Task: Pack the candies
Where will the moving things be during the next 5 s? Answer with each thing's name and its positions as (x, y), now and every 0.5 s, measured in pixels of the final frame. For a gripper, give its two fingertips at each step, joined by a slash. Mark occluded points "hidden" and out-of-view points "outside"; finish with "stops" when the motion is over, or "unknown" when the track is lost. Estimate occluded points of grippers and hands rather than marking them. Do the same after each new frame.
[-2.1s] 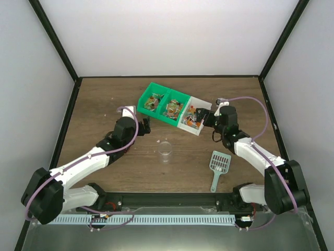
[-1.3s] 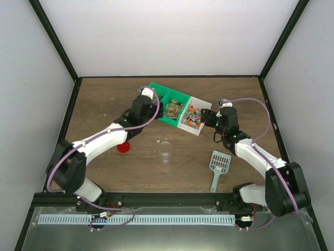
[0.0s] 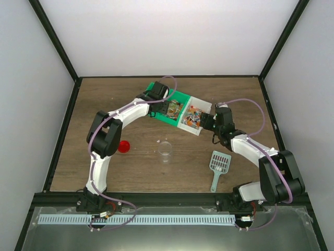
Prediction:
green and white candy bins: (174, 108) (173, 108) (165, 109) (158, 111) stops
light blue slotted scoop: (219, 168) (219, 168) (219, 168) (219, 168) (219, 168) (219, 168) (219, 168) (219, 168) (218, 167) (215, 160) (199, 154)
robot's left gripper: (157, 104)/(166, 107) (158, 107)/(162, 108) (149, 113)/(153, 114) (140, 120)/(152, 118) (137, 120)/(156, 118) (129, 128)/(148, 126) (126, 126)/(145, 124) (127, 128)/(146, 126) (128, 127)/(147, 125) stops
robot's right gripper: (201, 116)/(213, 119) (200, 115)/(212, 119) (199, 116)/(211, 120) (198, 117)/(211, 120) (203, 116)/(217, 121) (213, 126)/(221, 130) (206, 149)/(215, 152) (210, 152)/(215, 154) (210, 152)/(213, 152) (207, 149)/(208, 149) (178, 142)/(181, 141)

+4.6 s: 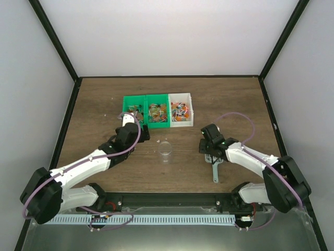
light blue slotted scoop: (214, 159) (196, 153) (190, 152) (190, 152) (190, 149) (189, 140) (188, 133) (186, 134) (185, 134) (183, 129) (183, 119)
robot's left gripper: (129, 127)/(148, 125) (131, 127)/(150, 126) (132, 129)/(151, 128) (133, 129)/(151, 129) (133, 129)/(152, 129) (140, 123)/(158, 126) (168, 101)/(182, 108) (180, 112)/(186, 115) (183, 117)/(184, 118) (173, 113)/(173, 113) (173, 106)/(173, 106)
robot's right gripper: (204, 146)/(205, 146) (177, 144)/(183, 141) (193, 135)/(200, 136) (195, 143)/(202, 144) (196, 144)/(197, 144) (199, 134)/(200, 134) (194, 125)/(195, 124) (192, 125)/(192, 124) (191, 126)/(194, 125) (190, 124)/(204, 123) (194, 124)/(202, 124)

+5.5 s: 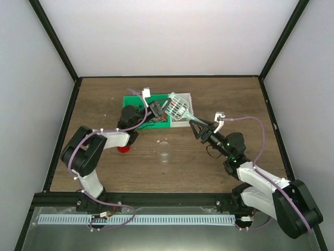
light blue slotted scoop: (183, 111) (181, 109) (180, 109) (180, 108) (179, 108) (187, 103) (197, 101) (199, 101) (200, 102) stops
robot's left gripper: (171, 99)/(171, 99) (170, 99)/(170, 99) (169, 99)/(169, 99) (167, 99)/(167, 99) (167, 99)/(167, 99) (162, 108)/(164, 106) (162, 115)/(172, 119) (170, 144)/(174, 146) (174, 164)/(174, 164) (169, 172)/(169, 172) (174, 168)/(174, 168)
robot's right gripper: (191, 121)/(196, 119) (190, 116)/(194, 115) (190, 116)/(192, 115) (188, 115)/(189, 115) (188, 115)/(189, 115) (197, 110)/(197, 110) (206, 109)/(207, 109) stops

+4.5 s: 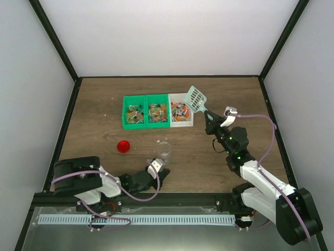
clear plastic jar: (165, 152) (165, 152) (164, 150) (162, 145) (160, 141) stops
robot's left gripper: (170, 171)/(170, 172) (174, 168)/(175, 168) (176, 163)/(177, 163) (172, 156)/(172, 156) (168, 152)/(169, 153) (177, 162)/(179, 164) (175, 144)/(183, 154) (130, 101)/(148, 101) (129, 98)/(148, 96) (136, 107)/(150, 107) (141, 108)/(145, 107)

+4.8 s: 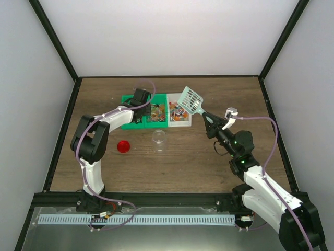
green and white candy bins: (156, 111) (153, 109) (150, 108) (153, 108) (153, 108) (154, 108) (154, 109) (155, 111) stops
light blue slotted scoop: (195, 105) (195, 106) (195, 106) (194, 108) (194, 109) (192, 110) (192, 112) (191, 114) (188, 114) (186, 110) (188, 108)
robot's left gripper: (140, 108)/(147, 108) (139, 108)/(143, 107) (138, 109)/(141, 107) (141, 110)/(151, 106) (122, 102)/(133, 98) (117, 110)/(121, 108) (123, 116)/(126, 114) (129, 129)/(132, 127) (125, 131)/(133, 125) (122, 89)/(141, 87) (140, 83)/(154, 90)
robot's right gripper: (205, 113)/(205, 113) (204, 114)/(205, 114) (204, 114)/(205, 114) (205, 116)/(206, 116) (203, 116)/(204, 116) (201, 118)/(202, 118) (202, 119)/(203, 119) (200, 120)/(200, 120) (197, 121)/(197, 121) (196, 115)/(196, 115) (197, 111)/(198, 111)

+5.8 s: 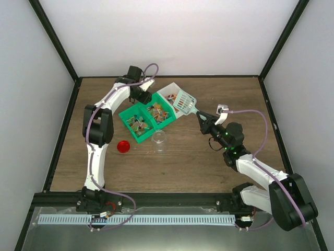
green and white candy bins: (156, 112) (157, 114) (159, 116) (160, 117) (160, 117) (160, 117) (160, 117) (160, 117) (161, 117) stops
light blue slotted scoop: (190, 106) (189, 106) (189, 107) (192, 102) (190, 100) (189, 103) (189, 102) (188, 100) stops
clear plastic jar: (159, 140) (160, 141) (162, 142) (163, 143) (163, 143) (163, 143) (163, 143) (163, 143) (169, 146) (175, 150) (180, 152)
robot's left gripper: (144, 96)/(150, 100) (147, 102)/(151, 104) (150, 107)/(155, 109) (149, 106)/(159, 112) (146, 102)/(160, 109) (147, 101)/(159, 108) (149, 103)/(157, 107) (148, 102)/(155, 105) (150, 102)/(154, 104) (153, 104)/(154, 104) (154, 103)/(155, 104)
robot's right gripper: (198, 112)/(199, 112) (197, 113)/(198, 113) (197, 114)/(198, 114) (198, 106)/(199, 106) (196, 98)/(197, 99) (195, 104)/(196, 105) (194, 102)/(195, 103) (194, 99)/(195, 100) (193, 100)/(194, 101) (192, 98)/(193, 99) (190, 95)/(191, 96)

